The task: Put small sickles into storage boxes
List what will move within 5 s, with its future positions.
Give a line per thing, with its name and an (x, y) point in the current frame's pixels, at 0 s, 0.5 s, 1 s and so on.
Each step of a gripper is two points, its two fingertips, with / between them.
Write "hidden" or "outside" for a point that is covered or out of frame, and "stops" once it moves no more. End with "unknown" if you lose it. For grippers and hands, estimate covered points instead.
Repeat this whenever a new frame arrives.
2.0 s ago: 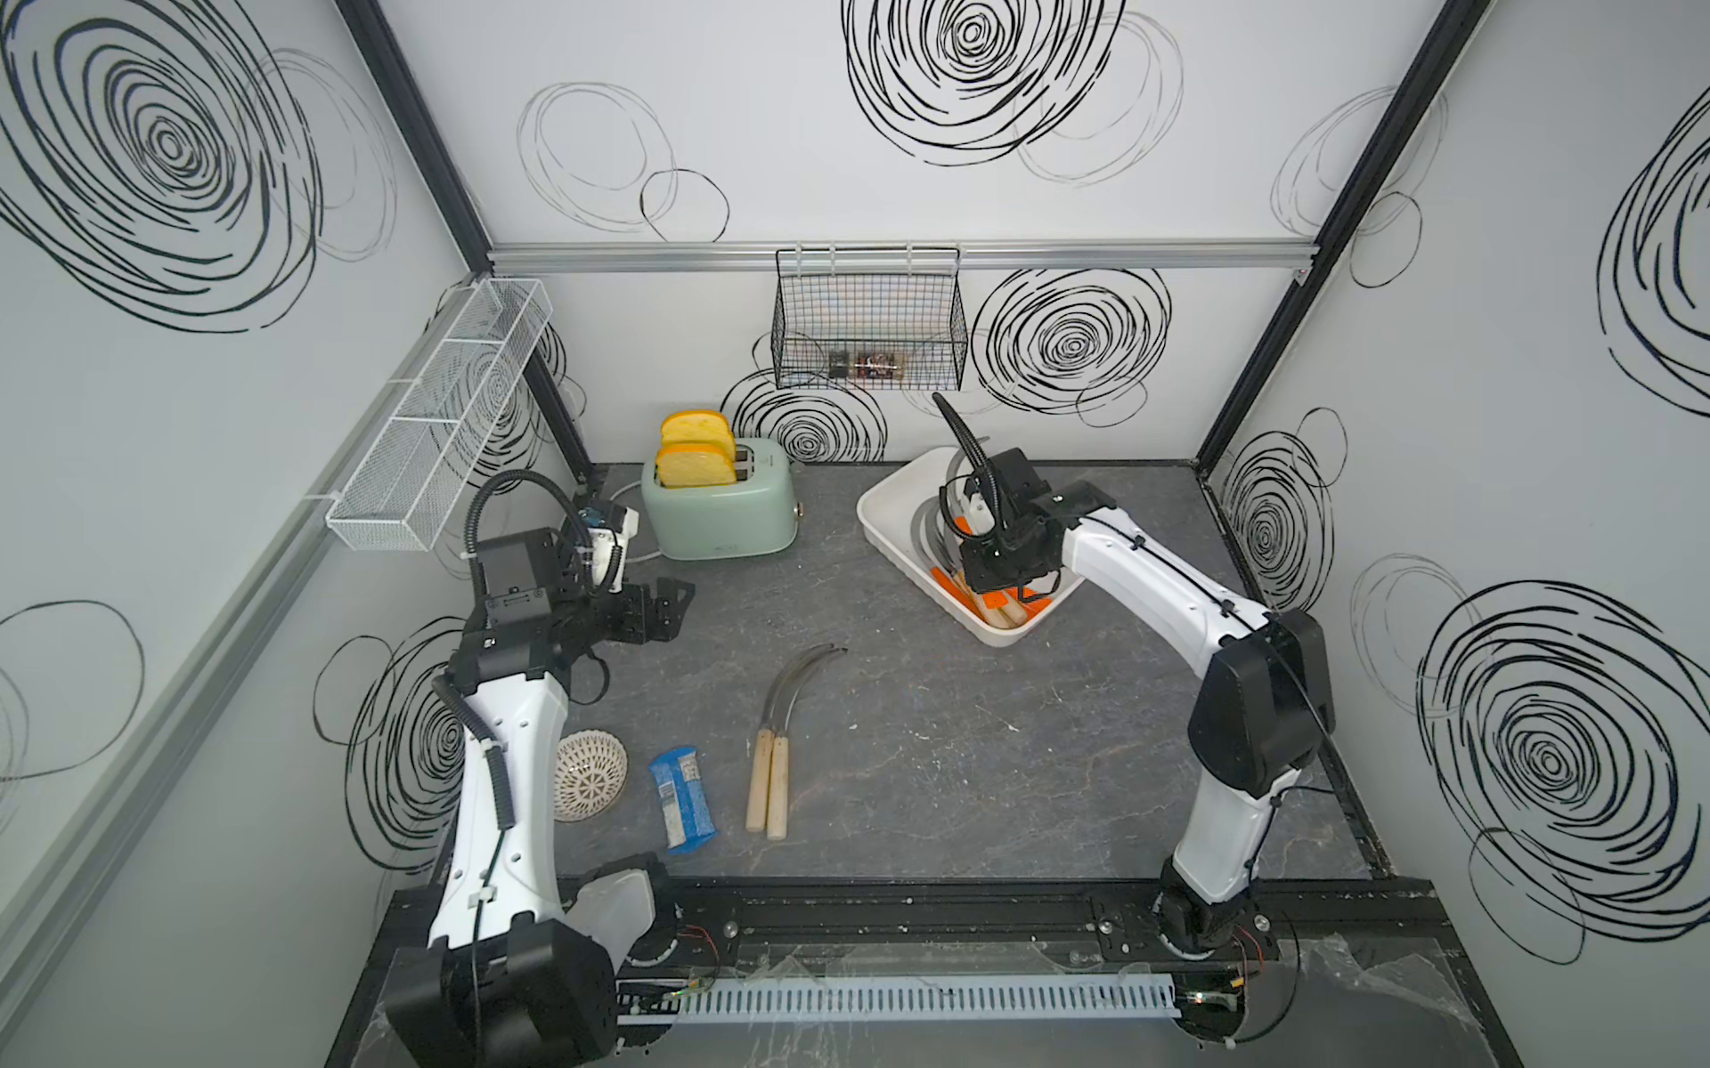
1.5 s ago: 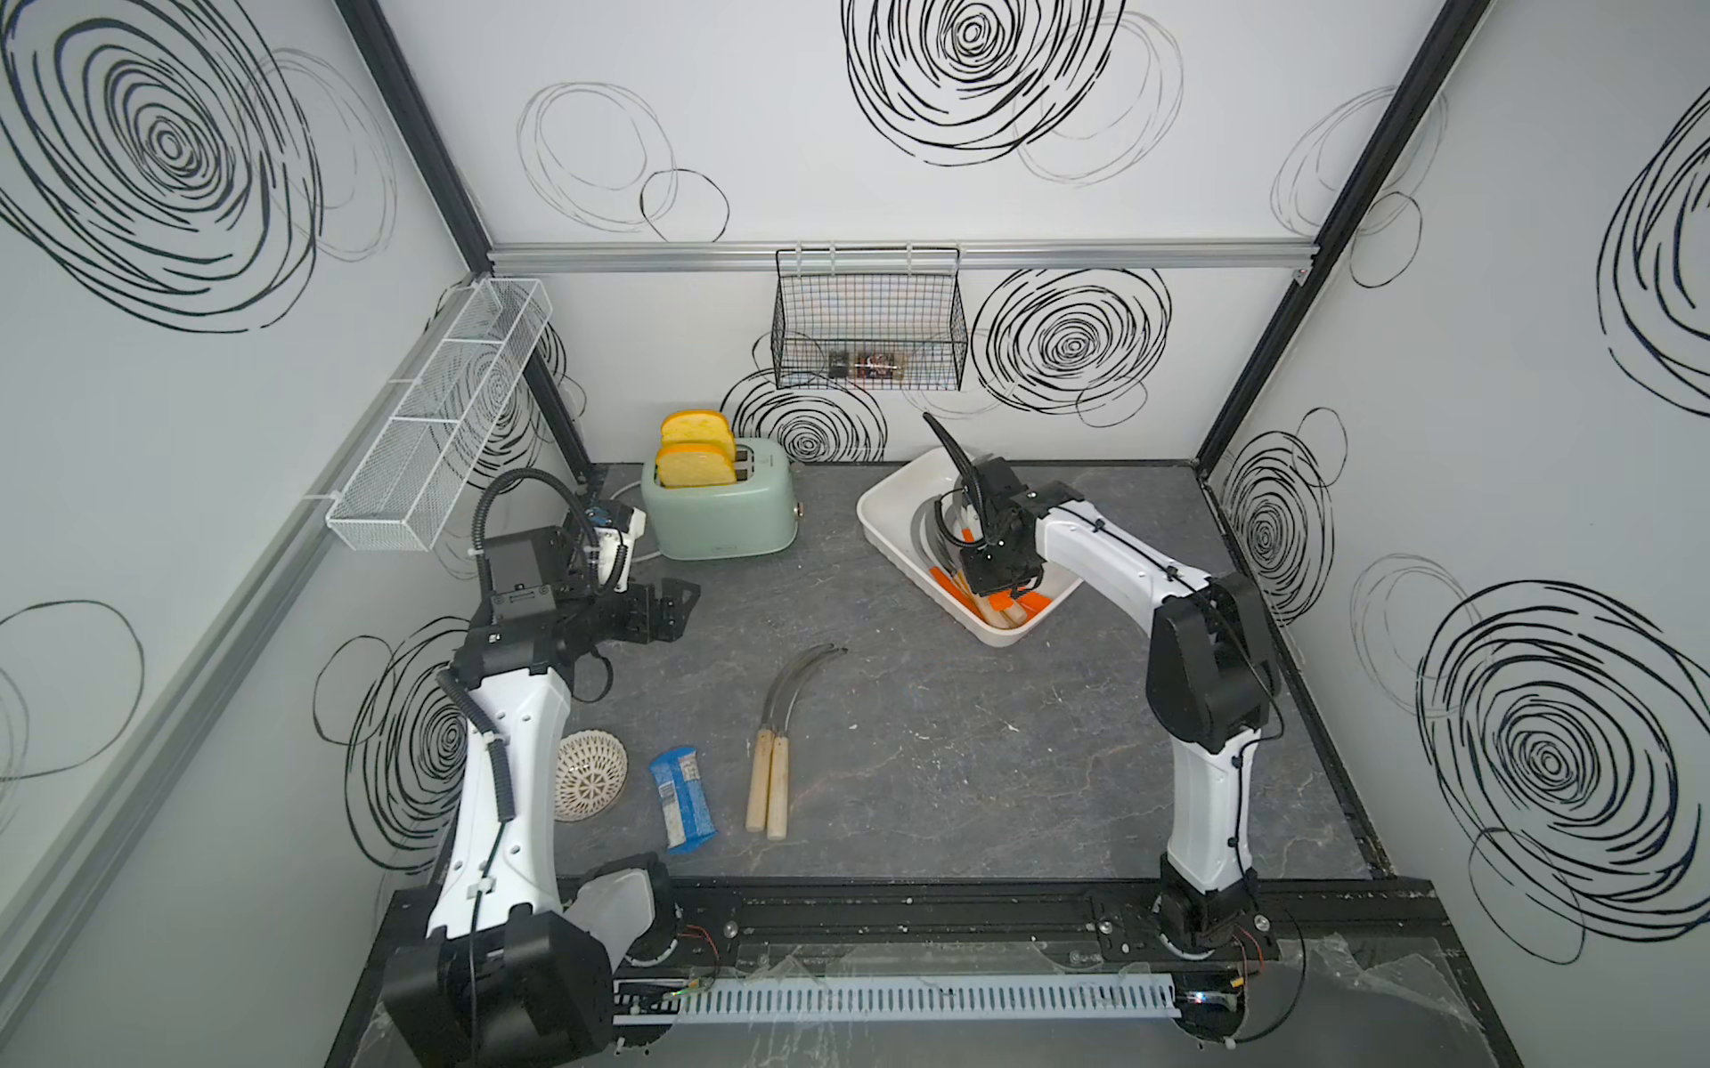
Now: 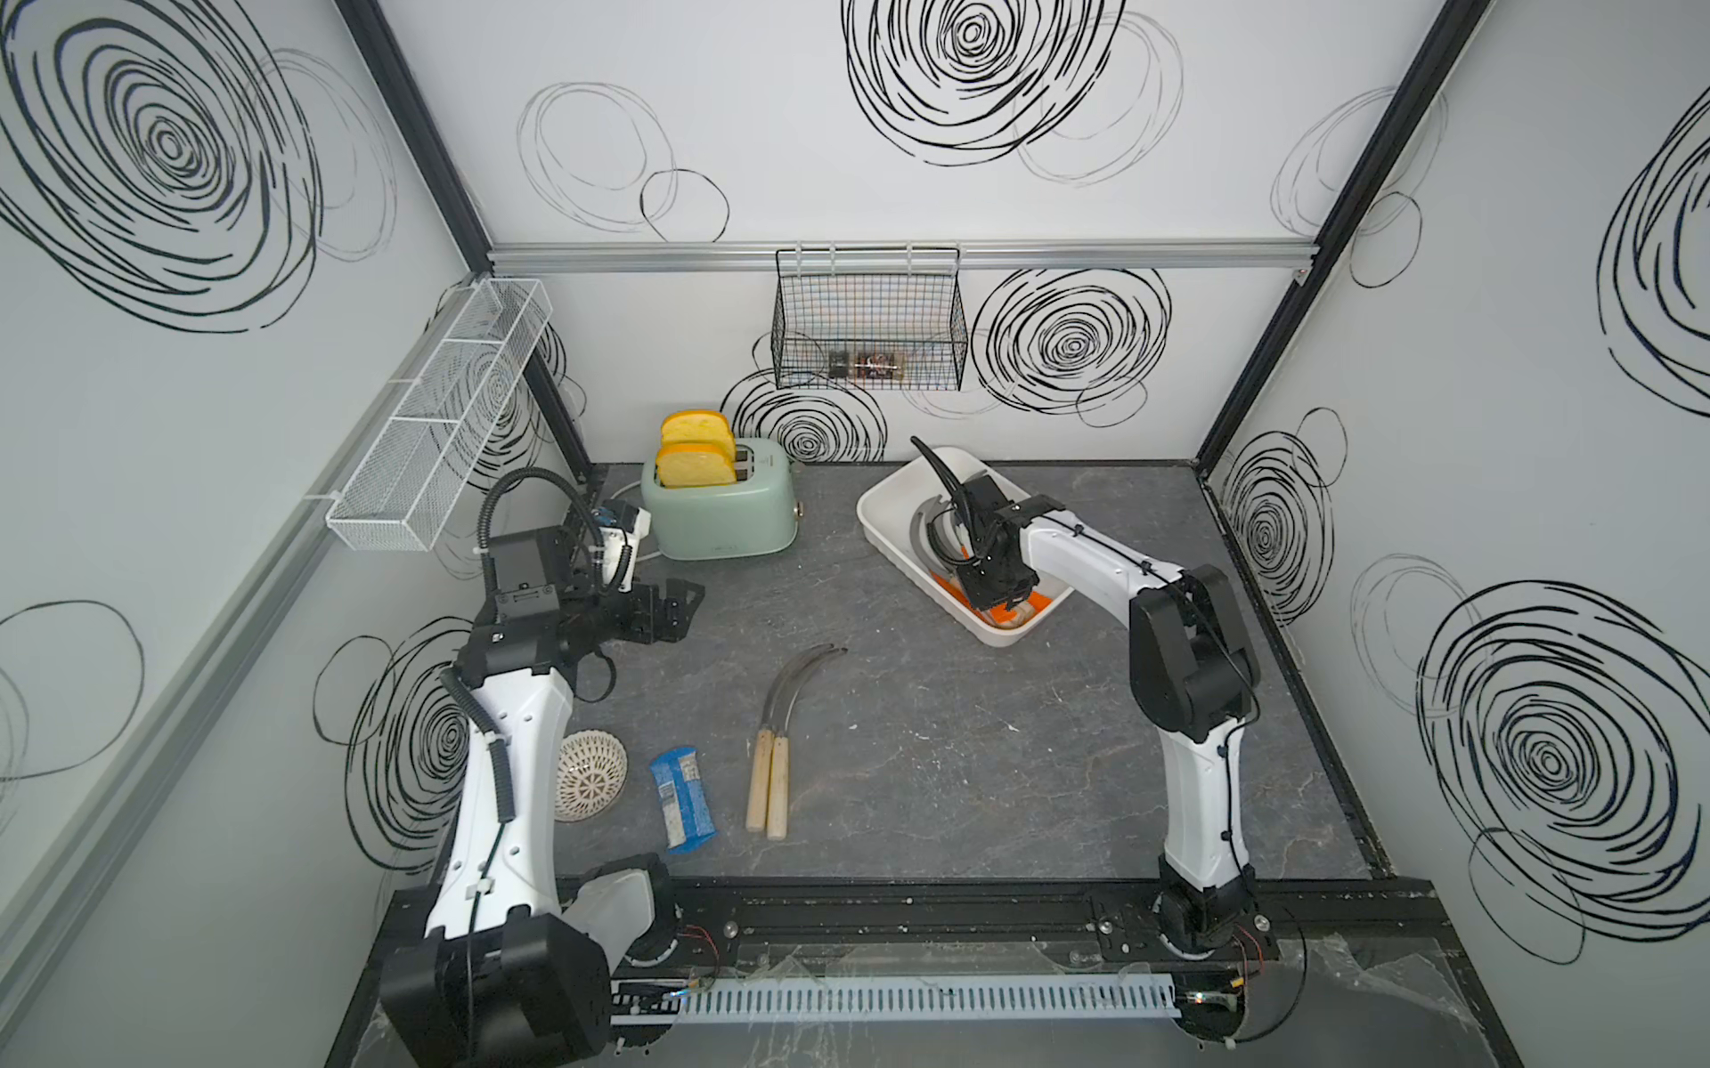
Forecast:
left gripper: (705, 587)/(689, 622) (705, 587)/(689, 622) (703, 587)/(688, 622) (700, 587)/(687, 622) (696, 586)/(683, 620) (686, 582)/(675, 614) (670, 578)/(660, 610) (655, 577)/(645, 609) stops
right gripper: (983, 587)/(999, 579) (980, 589)/(1003, 578) (977, 587)/(1005, 574) (975, 576)/(1005, 562) (935, 607)/(965, 596) (836, 711)/(865, 703) (772, 769)/(801, 764) (764, 773)/(794, 768) (766, 776)/(794, 771) (777, 775)/(799, 770) (785, 774)/(802, 767)

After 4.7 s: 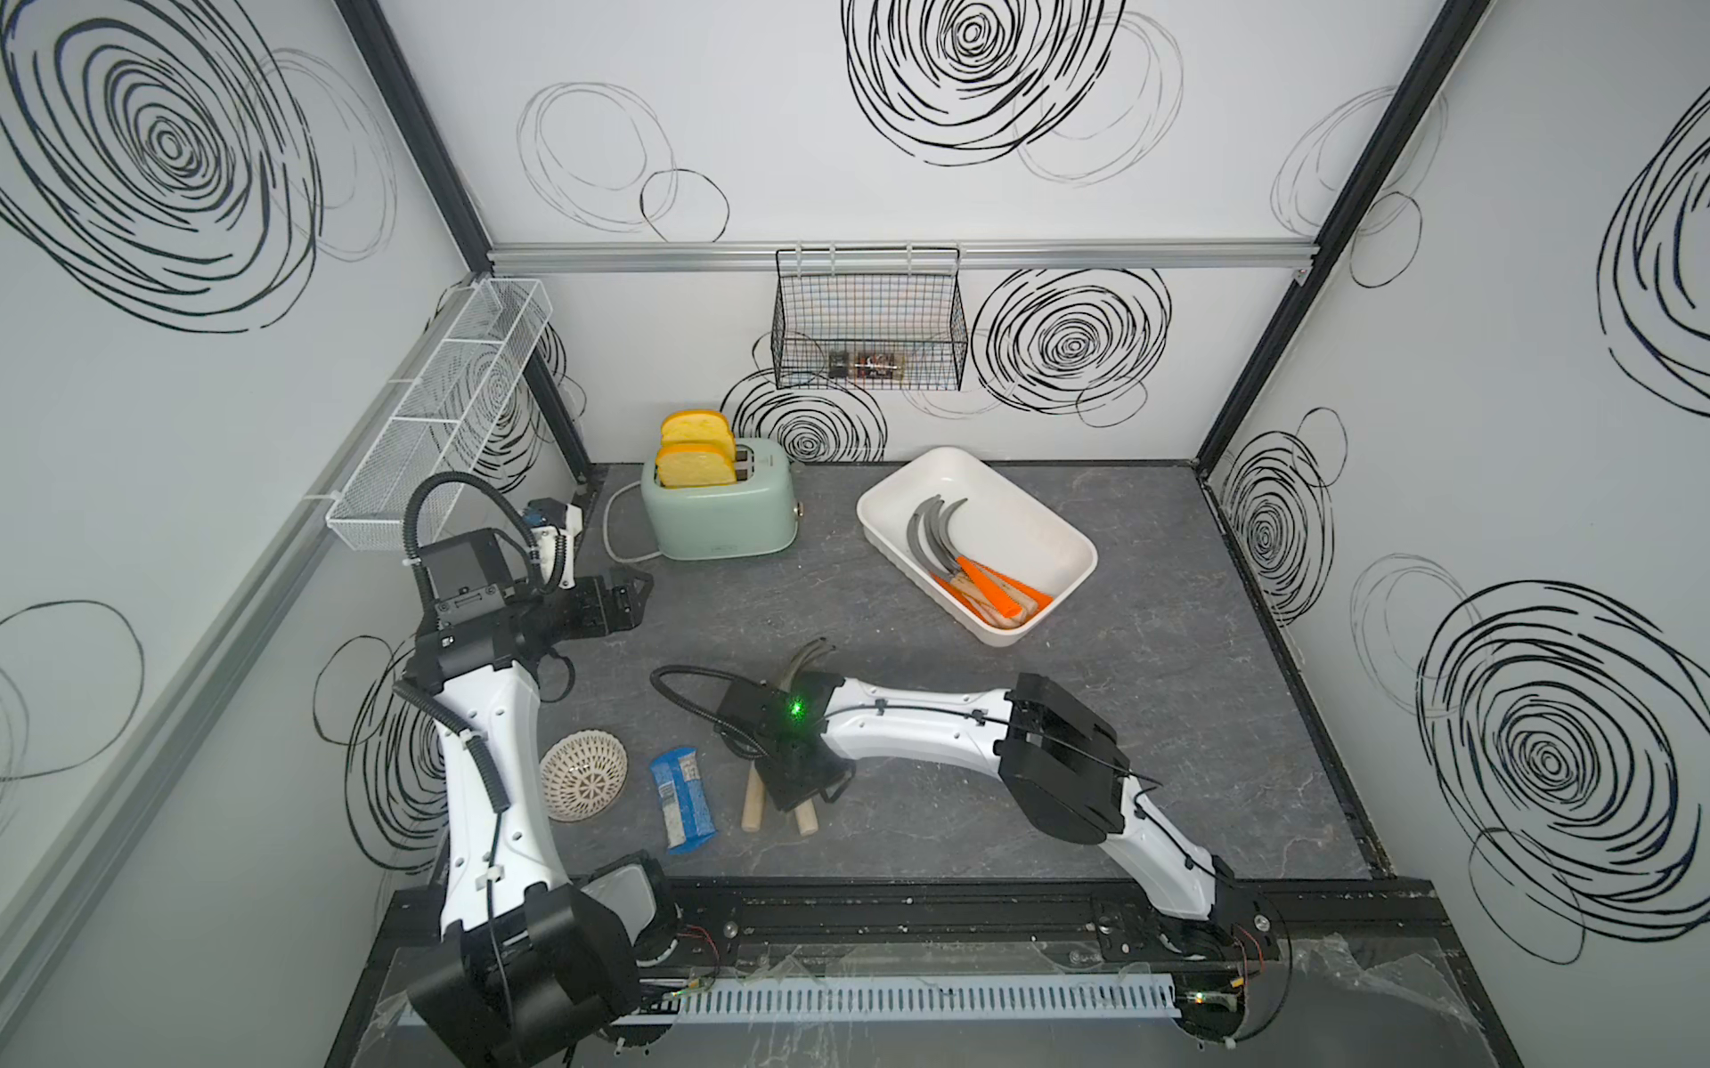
wooden-handled sickle: (794, 734) (791, 732) (791, 729) (795, 724) (805, 711) (807, 698) (822, 682) (848, 651) (920, 581) (974, 542) (975, 535)
left gripper: (652, 579)/(641, 611) (652, 579)/(641, 611) (652, 579)/(641, 611) (652, 579)/(641, 611) (652, 573)/(641, 606) (649, 569)/(639, 604) (649, 569)/(639, 603) (657, 569)/(646, 603) (715, 591)/(697, 626) (751, 608)/(728, 642) (759, 614)/(735, 646)
right gripper: (783, 774)/(802, 769) (786, 774)/(802, 766) (786, 771)/(802, 763) (790, 767)/(806, 759) (802, 754)/(818, 746) (804, 740)/(820, 732) (822, 725)/(838, 717) (853, 694)/(869, 686) (925, 619)/(941, 614) (977, 579)/(993, 574) (978, 570)/(994, 565)

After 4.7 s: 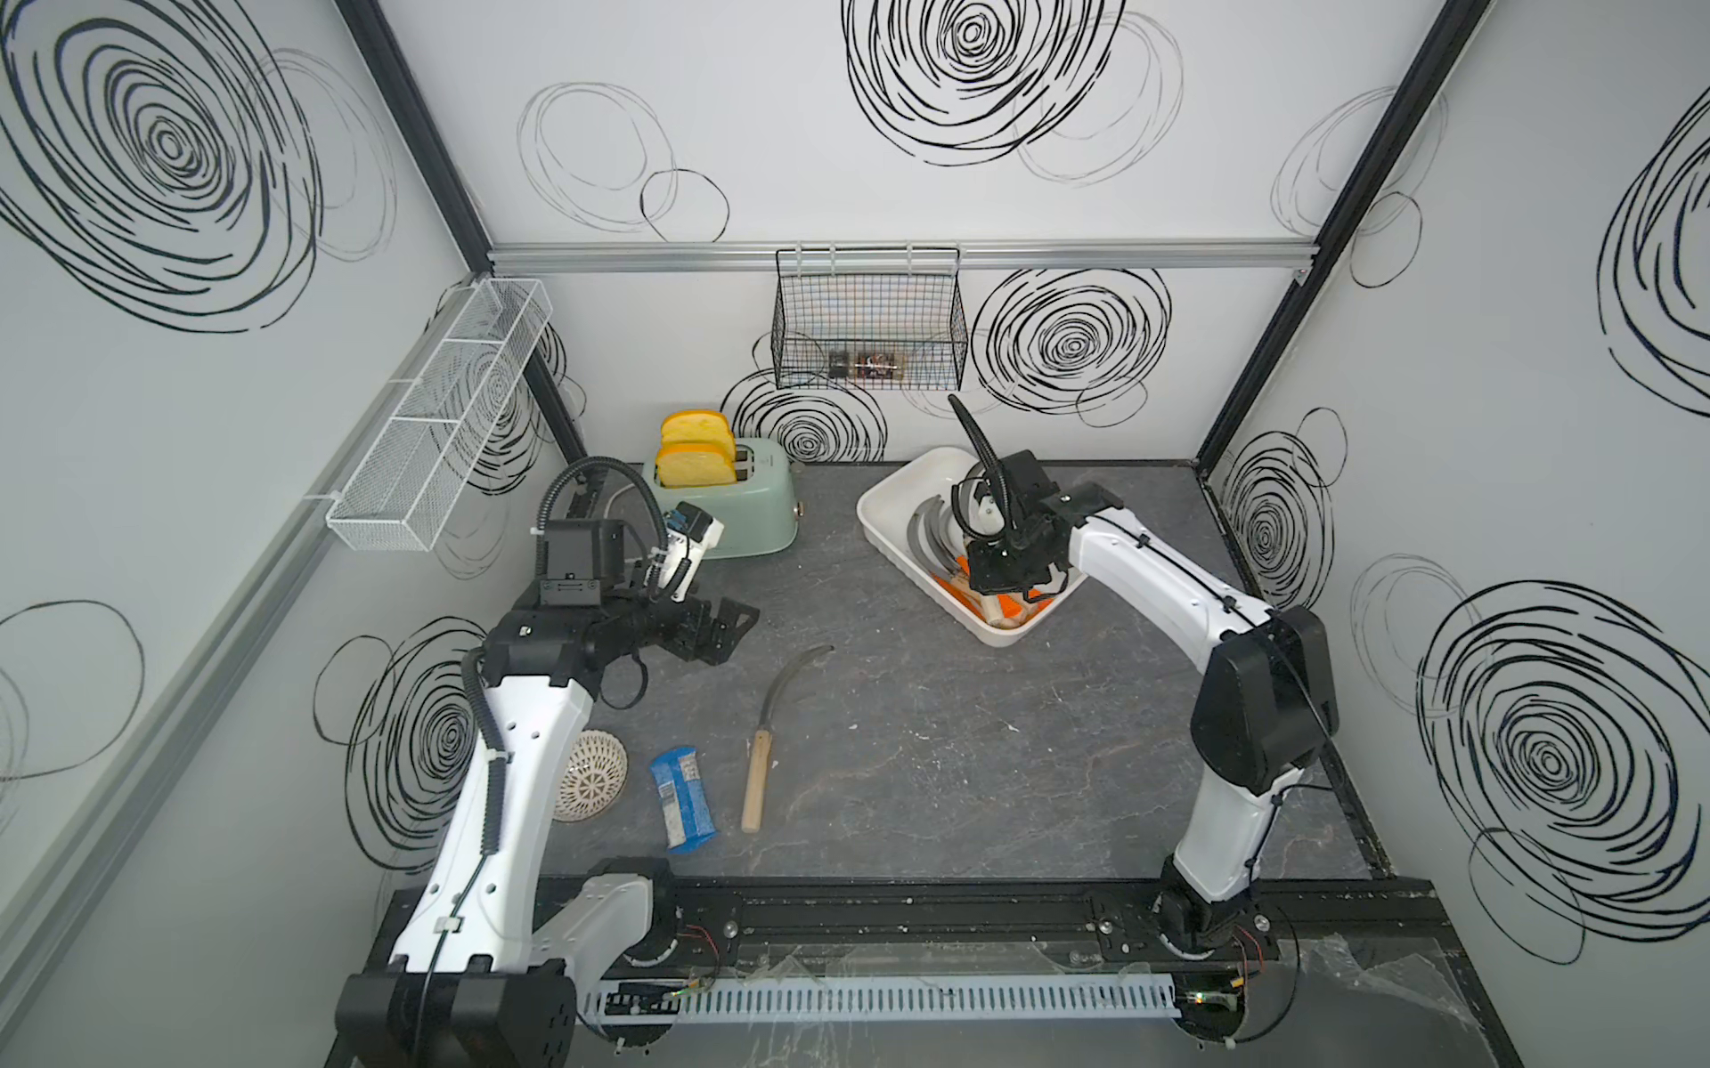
wooden-handled sickle: (978, 534) (972, 537) (967, 545) (959, 551) stops
left gripper: (759, 614)/(735, 646) (759, 614)/(735, 646) (761, 617)/(735, 649) (761, 617)/(735, 649) (761, 617)/(735, 649) (763, 617)/(737, 649) (764, 617)/(738, 649) (763, 617)/(738, 649) (761, 612)/(738, 644) (752, 604)/(733, 639) (718, 585)/(707, 620)
right gripper: (981, 569)/(997, 563) (975, 571)/(991, 566) (972, 579)/(989, 571) (966, 585)/(982, 577) (960, 592)/(976, 584) (959, 593)/(975, 585) (959, 594)/(978, 583) (958, 597)/(982, 582) (952, 589)/(979, 573) (944, 569)/(971, 555) (876, 640)/(905, 629)

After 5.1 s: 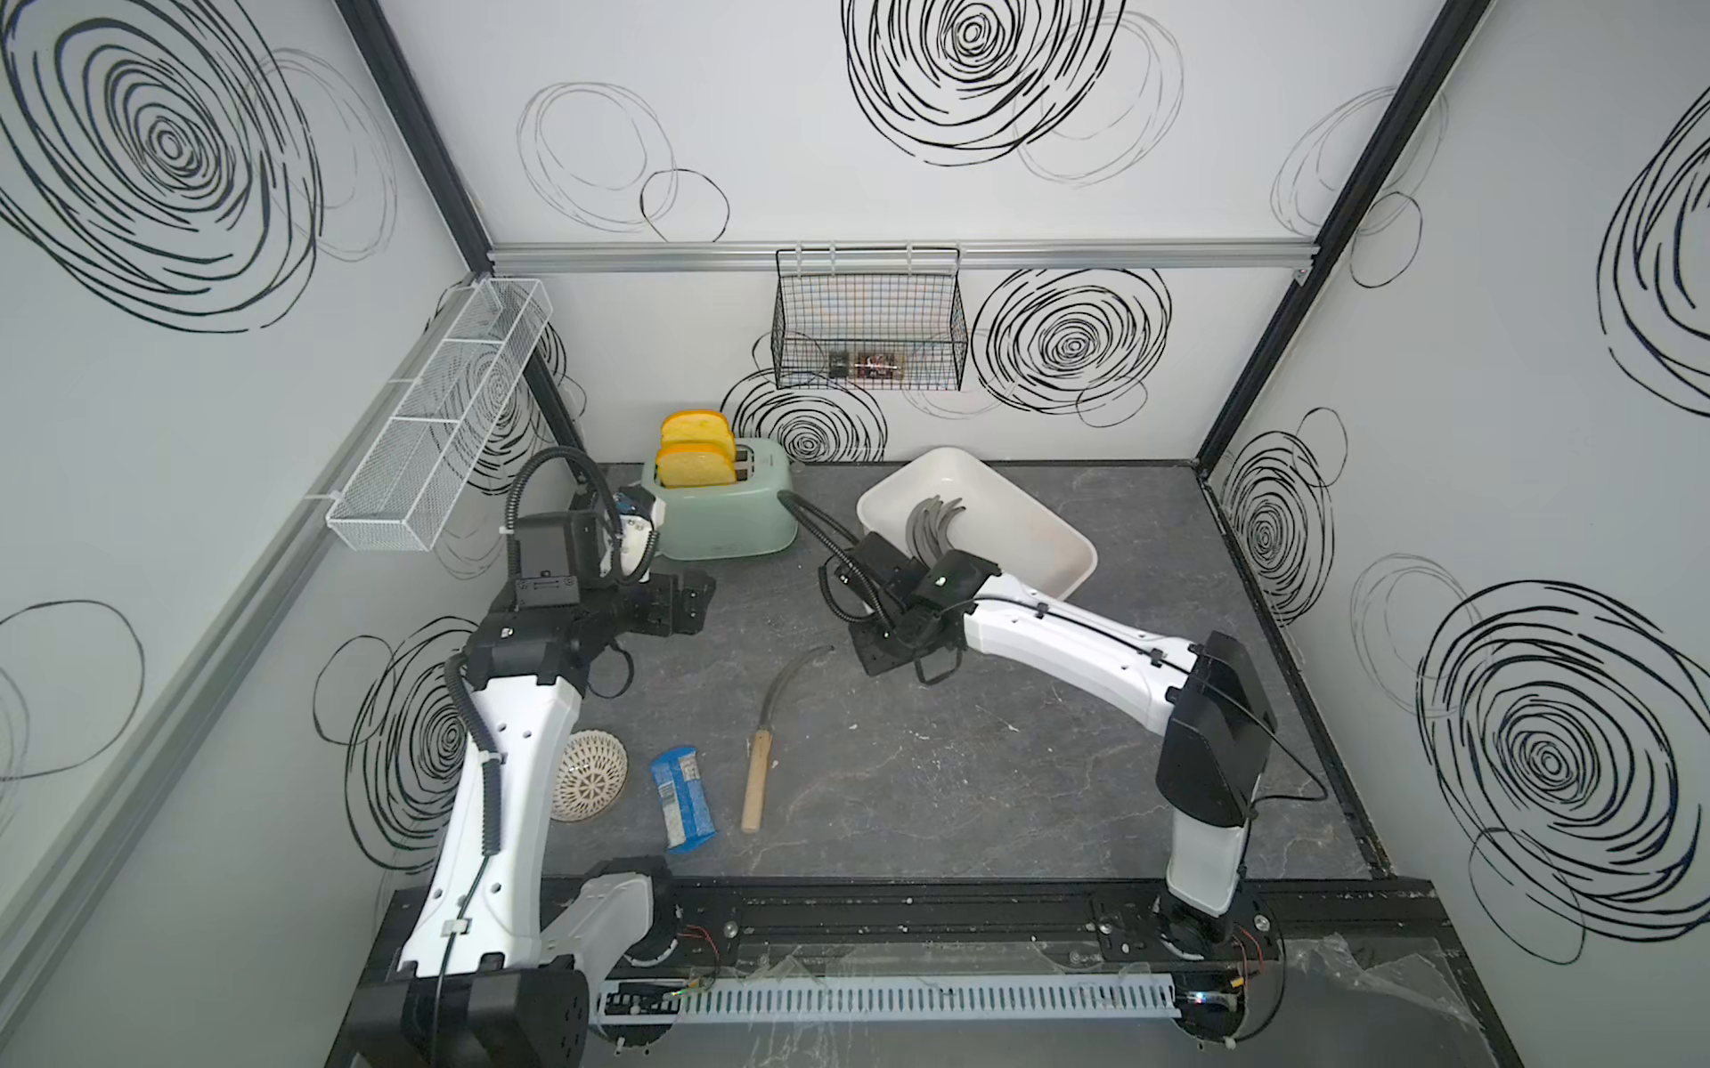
wooden-handled sickle: (772, 734) (772, 734) (772, 734) (771, 733) (768, 730) (766, 728) (764, 724) (766, 721) (769, 721) (778, 716) (799, 703)
left gripper: (713, 582)/(703, 617) (680, 570)/(672, 605) stops
right gripper: (866, 651)/(895, 641) (787, 738)/(817, 731) (746, 777)/(776, 772) (746, 777)/(773, 772) (755, 777)/(776, 772) (760, 776)/(779, 769) (764, 774)/(780, 766) (766, 770)/(782, 762) (769, 769)/(785, 761) (778, 764)/(794, 756) (801, 749)/(817, 741)

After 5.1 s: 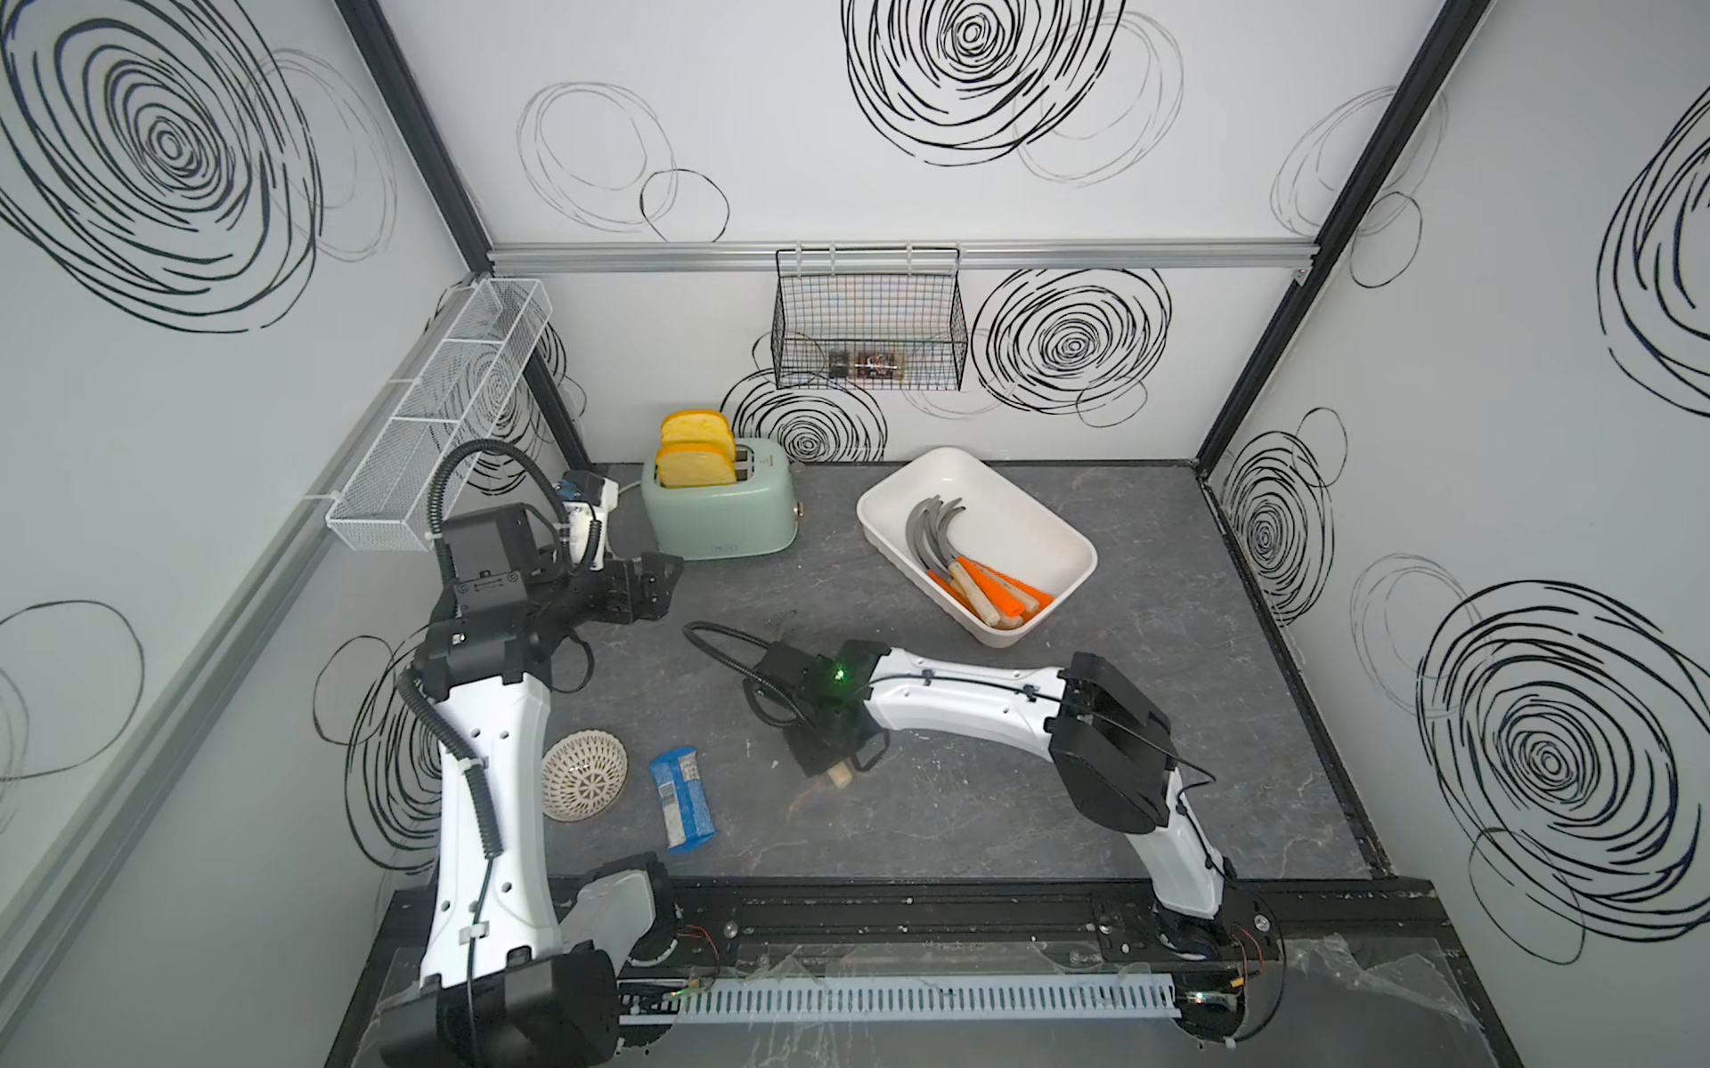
wooden-handled sickle: (804, 700) (819, 681) (833, 652) (875, 611) (950, 553) (990, 523) (986, 531) (977, 543) (969, 548) stops
left gripper: (681, 561)/(668, 601) (686, 563)/(670, 602) (695, 572)/(678, 610) (708, 579)/(690, 619) (724, 593)/(705, 631) (740, 598)/(719, 635) (751, 600)/(730, 638) stops
right gripper: (807, 745)/(823, 737) (822, 724)/(838, 716) (838, 694)/(854, 686) (880, 650)/(896, 643) (950, 591)/(966, 585) (990, 560)/(1006, 555) (986, 564)/(1002, 559) (979, 572)/(995, 565) (974, 580)/(991, 572) (968, 583)/(990, 574) (961, 588)/(995, 571)

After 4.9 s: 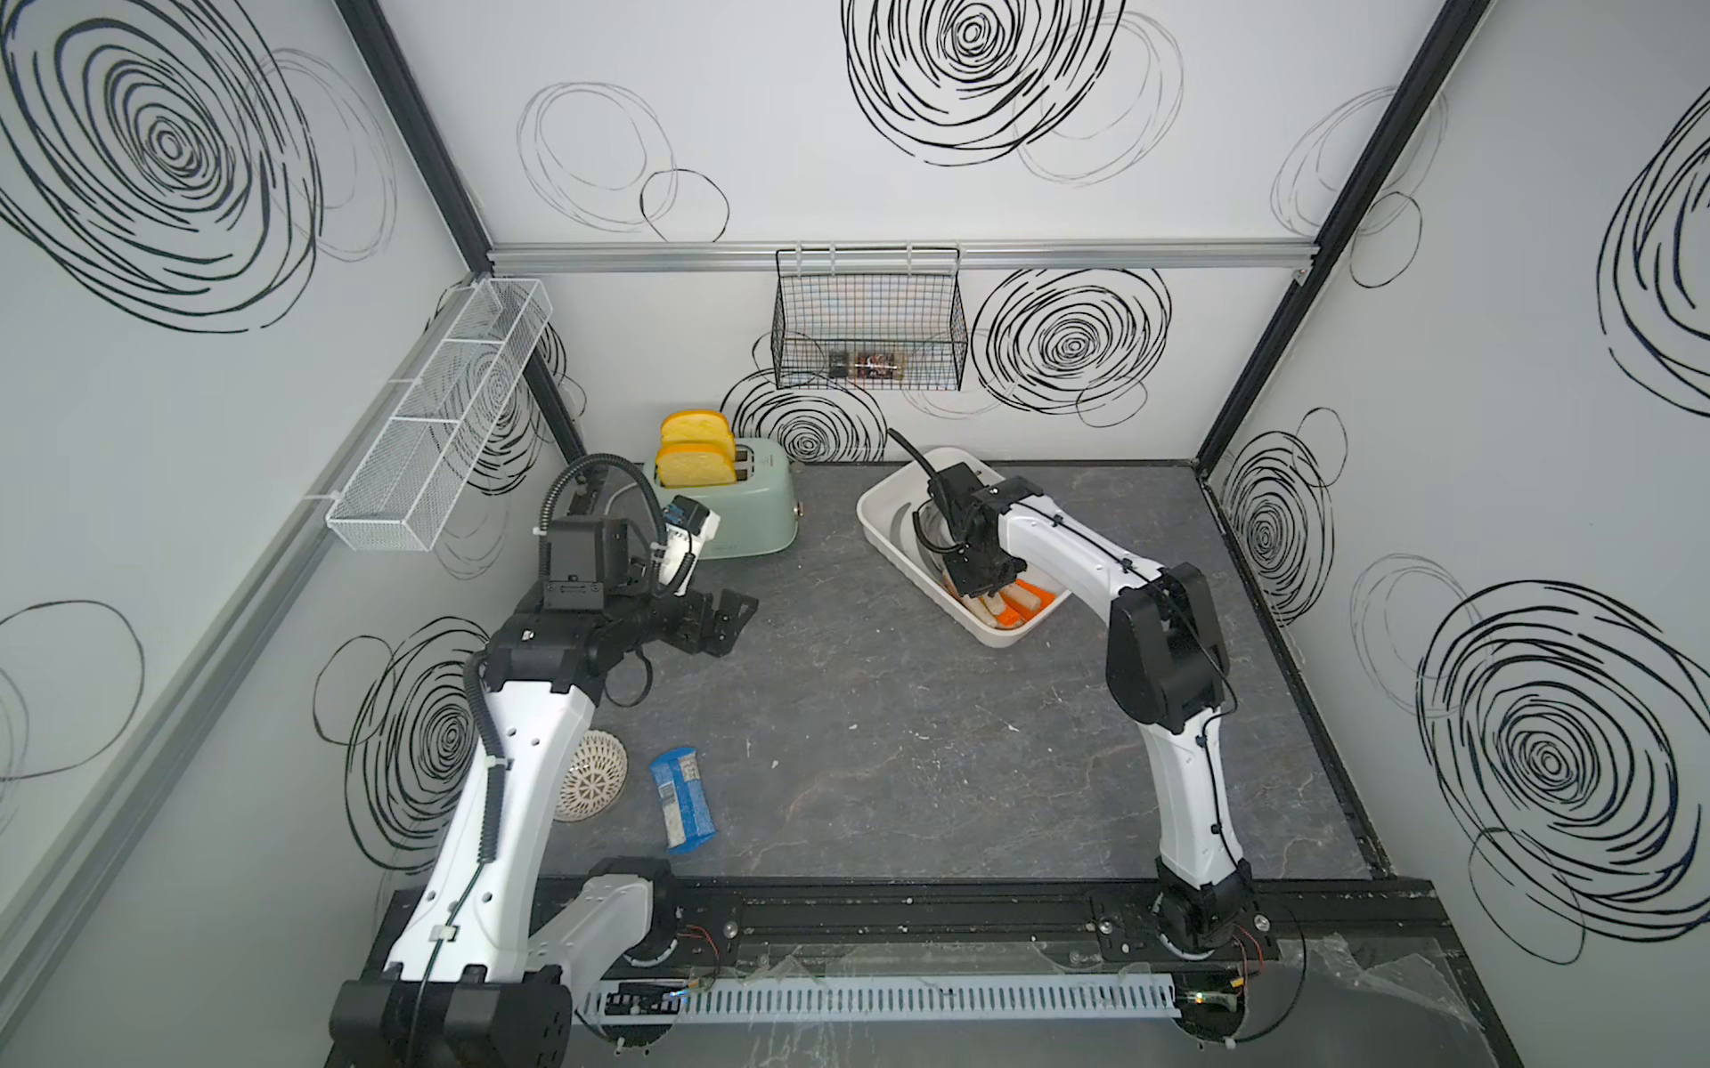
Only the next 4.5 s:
left gripper: (759, 603)/(735, 638) (754, 596)/(734, 632) (745, 572)/(731, 612) (745, 557)/(735, 601) (743, 575)/(736, 623) (731, 580)/(727, 628) (723, 599)/(720, 645) (734, 602)/(731, 650) (751, 606)/(748, 654) (749, 608)/(746, 656)
right gripper: (962, 587)/(994, 571) (960, 584)/(998, 564) (977, 557)/(1010, 551) (1034, 545)/(1049, 576) (1074, 552)/(1082, 590) (1112, 573)/(1107, 615) (1134, 609)/(1119, 651) (1145, 610)/(1122, 651) (1115, 606)/(1098, 649) (1109, 604)/(1096, 649)

